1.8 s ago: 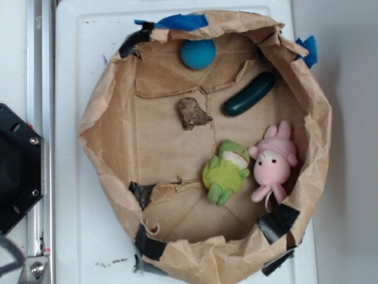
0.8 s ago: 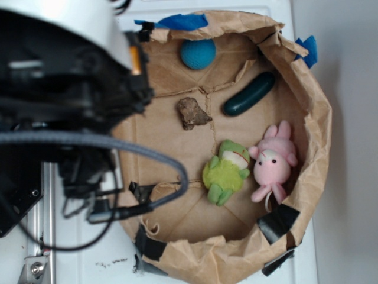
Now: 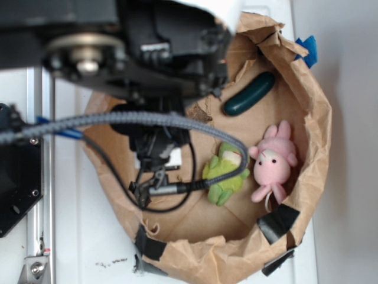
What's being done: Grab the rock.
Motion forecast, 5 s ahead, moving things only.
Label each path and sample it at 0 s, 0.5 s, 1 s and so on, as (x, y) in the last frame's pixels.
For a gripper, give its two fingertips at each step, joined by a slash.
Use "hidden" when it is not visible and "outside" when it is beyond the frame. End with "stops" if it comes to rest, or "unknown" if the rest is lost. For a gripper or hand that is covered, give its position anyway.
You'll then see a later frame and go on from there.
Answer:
robot's right gripper: (163, 71)/(168, 151) (184, 97)/(161, 169) (196, 104)/(160, 168) (209, 118)/(158, 169) (217, 120)/(161, 161) (225, 108)/(172, 144) (192, 119)/(143, 150) (157, 147)/(114, 175) (157, 147)/(114, 175) (150, 143)/(103, 174) (172, 125)/(125, 156)

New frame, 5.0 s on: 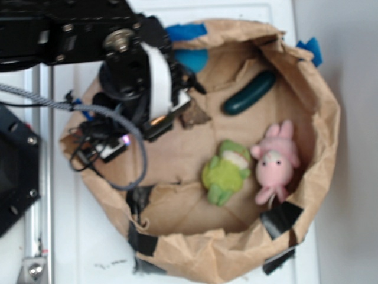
robot's right gripper: (172, 125)/(125, 156) (202, 104)/(157, 136) (234, 88)/(190, 118) (250, 82)/(209, 111) (243, 88)/(201, 115) (253, 97)/(208, 123) (254, 98)/(208, 123) (236, 116)/(189, 138) (231, 119)/(183, 141) (226, 119)/(178, 141) (215, 120)/(170, 141)

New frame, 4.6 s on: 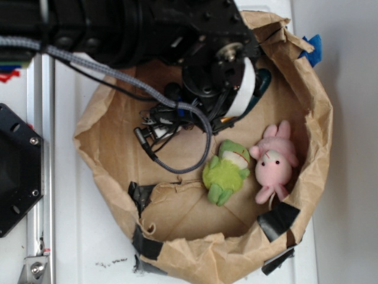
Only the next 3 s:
robot's right gripper: (222, 119)/(175, 141) (215, 120)/(170, 142) (222, 119)/(177, 141) (224, 120)/(181, 141) (223, 120)/(188, 138) (221, 120)/(189, 137) (216, 120)/(184, 142)

